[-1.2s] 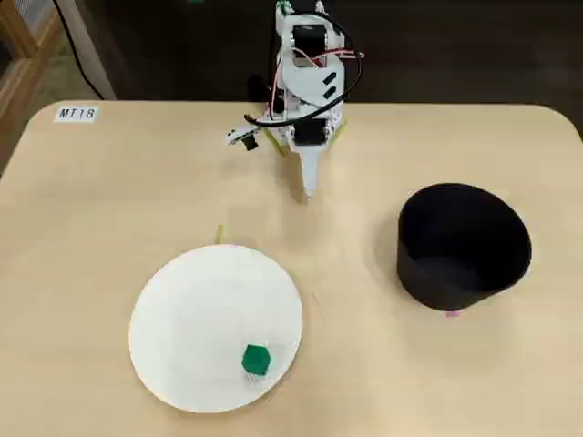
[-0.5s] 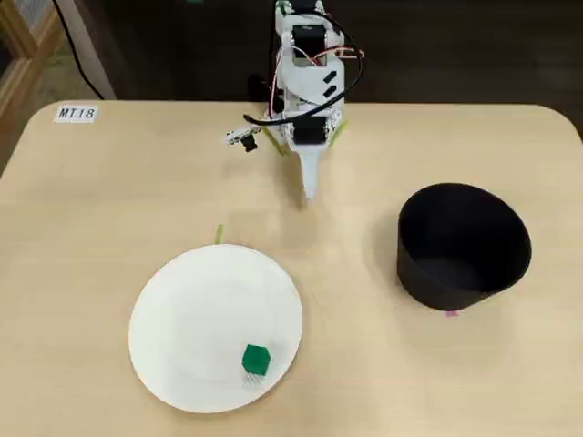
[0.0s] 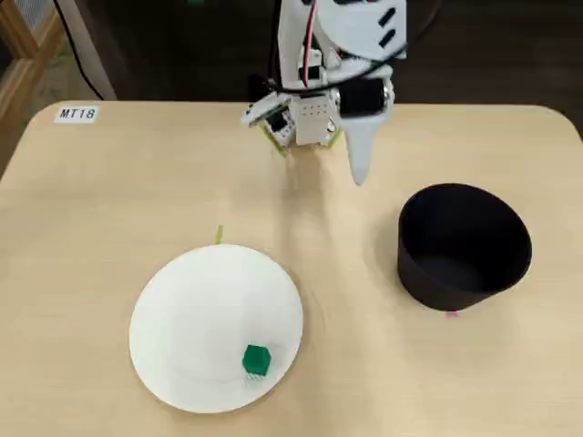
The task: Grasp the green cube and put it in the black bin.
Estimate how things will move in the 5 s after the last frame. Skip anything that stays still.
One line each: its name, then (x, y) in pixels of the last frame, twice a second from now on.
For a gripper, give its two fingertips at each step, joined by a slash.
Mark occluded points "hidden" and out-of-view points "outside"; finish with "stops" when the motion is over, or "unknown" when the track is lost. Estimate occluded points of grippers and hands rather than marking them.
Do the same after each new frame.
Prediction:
green cube: (256, 360) (256, 360) (256, 360) (256, 360) (256, 360) (256, 360) (256, 360) (314, 297) (439, 209) (485, 221) (450, 256)
white robot gripper: (359, 185)/(357, 179) (355, 276)/(353, 270) (292, 314)/(293, 308) (250, 358)/(267, 326) (236, 361)/(259, 331) (242, 372)/(261, 342) (251, 373)/(262, 352) (315, 310)/(315, 292) (453, 220)/(429, 206) (488, 213)/(463, 203) (418, 203)/(408, 195)

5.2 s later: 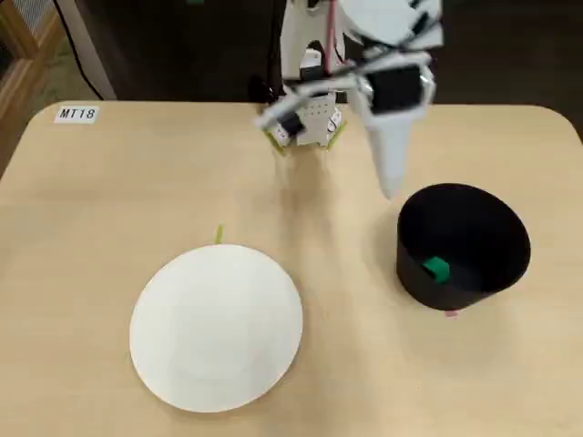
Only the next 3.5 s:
white robot gripper: (390, 198)/(386, 192) (334, 195)/(332, 190) (318, 209)/(316, 204) (313, 213)/(312, 208) stops

